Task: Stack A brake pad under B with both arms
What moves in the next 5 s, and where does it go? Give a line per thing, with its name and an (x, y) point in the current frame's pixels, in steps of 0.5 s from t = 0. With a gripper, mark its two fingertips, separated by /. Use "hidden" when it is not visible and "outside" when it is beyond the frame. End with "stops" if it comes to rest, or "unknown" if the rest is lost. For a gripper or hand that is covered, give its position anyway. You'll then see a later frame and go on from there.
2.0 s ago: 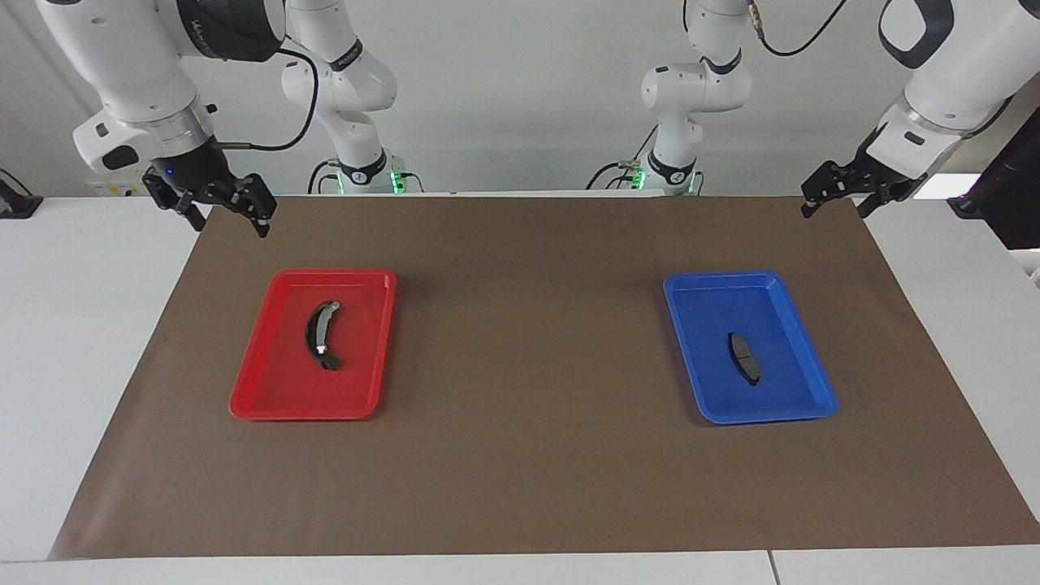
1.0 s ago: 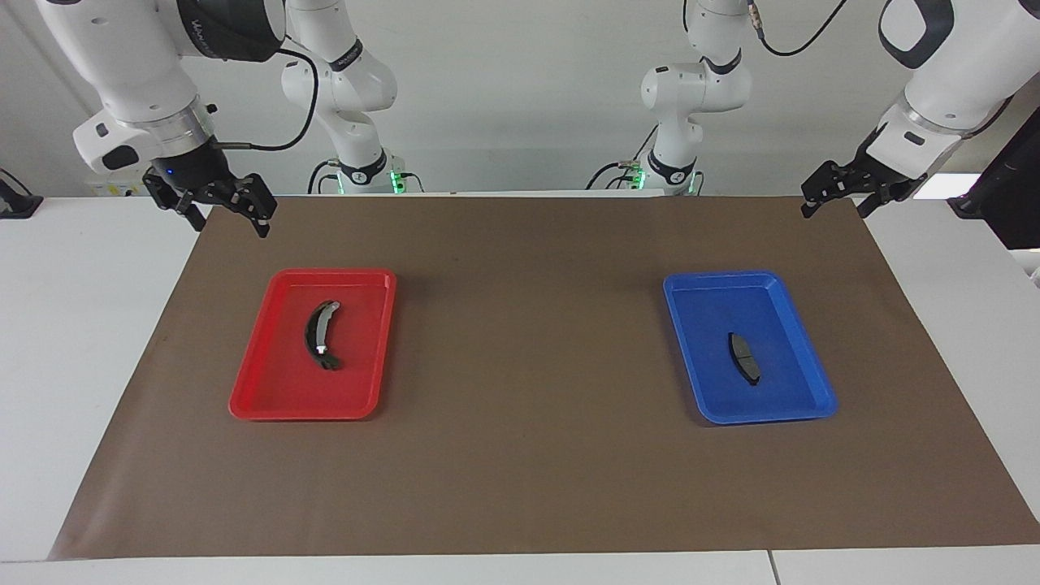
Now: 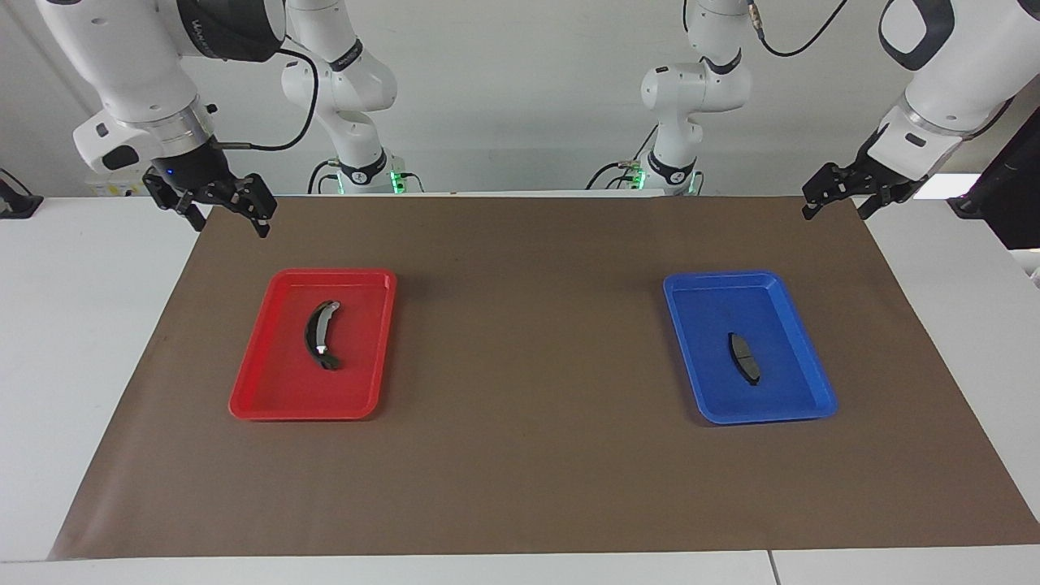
small dark brake pad: (744, 357) (744, 357) (744, 357) (744, 357) (744, 357) (747, 359) (743, 356) (736, 348) (673, 341) (608, 348) (557, 365)
robot's left gripper: (810, 214)/(863, 213) (779, 258)/(830, 258) (755, 318)/(802, 317) (739, 361)/(782, 358) (734, 363)/(771, 361) (741, 363)/(758, 362) (741, 363)/(758, 362) (732, 352)/(750, 352) (669, 344)/(688, 345) (603, 350)/(622, 352) (546, 370)/(564, 372)
robot's right gripper: (202, 227)/(261, 233) (202, 229)/(261, 235) (212, 237)/(270, 242) (244, 275)/(298, 275) (281, 323)/(327, 322) (293, 337)/(337, 332) (296, 338)/(337, 334) (307, 337)/(329, 334) (301, 336)/(322, 333) stops

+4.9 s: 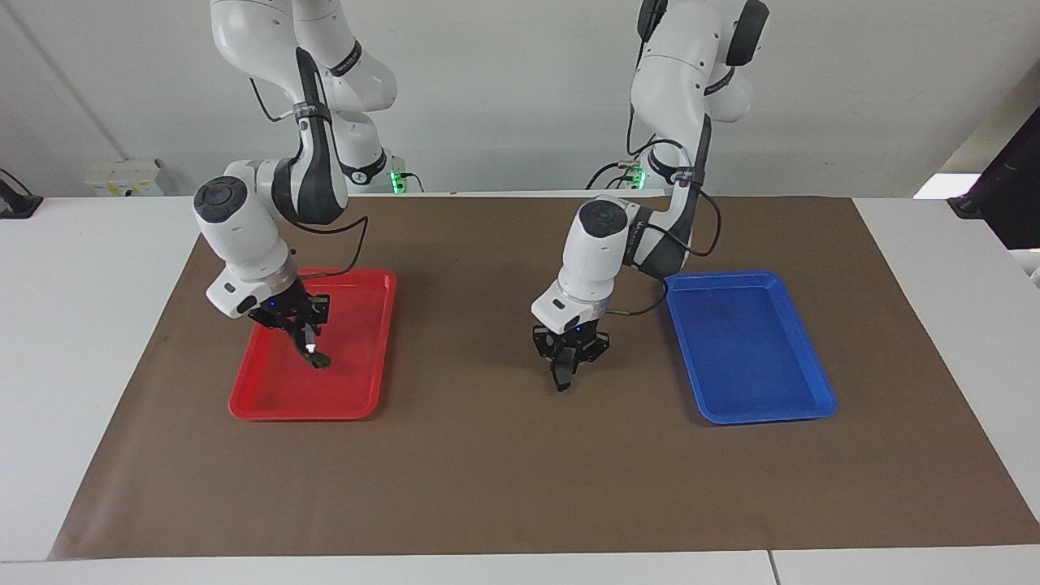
curved black and grey brake shoe: (310, 335) (310, 335) (313, 333) (323, 335) (417, 331) (506, 340) (521, 343) (526, 344) stops
small dark brake pad: (559, 366) (548, 364) (532, 354) stops
robot's left gripper: (552, 369)/(570, 371) (538, 369)/(555, 369) (515, 356)/(540, 352) (542, 343)/(586, 334) (687, 304)/(737, 304) (791, 261)/(843, 264) (816, 234)/(871, 236) stops
robot's right gripper: (295, 335)/(316, 333) (295, 335)/(316, 333) (297, 334)/(318, 332) (306, 335)/(328, 333) (396, 332)/(418, 330) (489, 343)/(509, 340) (495, 351)/(514, 346) (502, 352)/(522, 347) stops

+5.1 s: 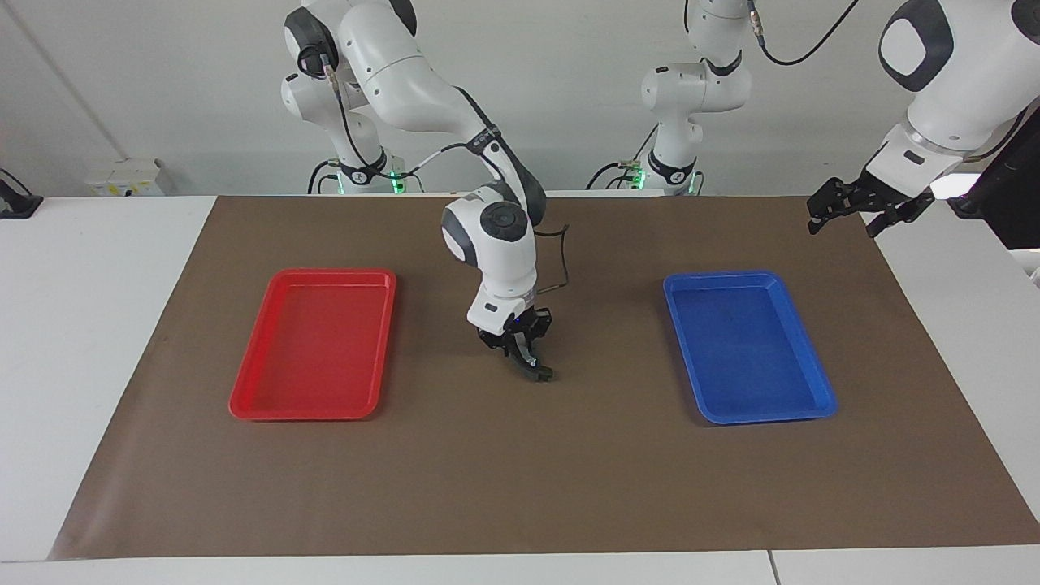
robot's right gripper: (505, 354)/(526, 350) (488, 354)/(532, 346) (361, 343)/(413, 348) (284, 301)/(337, 312) (232, 229)/(290, 241) (199, 222)/(258, 231) (200, 222)/(258, 232) (202, 222)/(260, 231) (212, 217)/(270, 224) stops

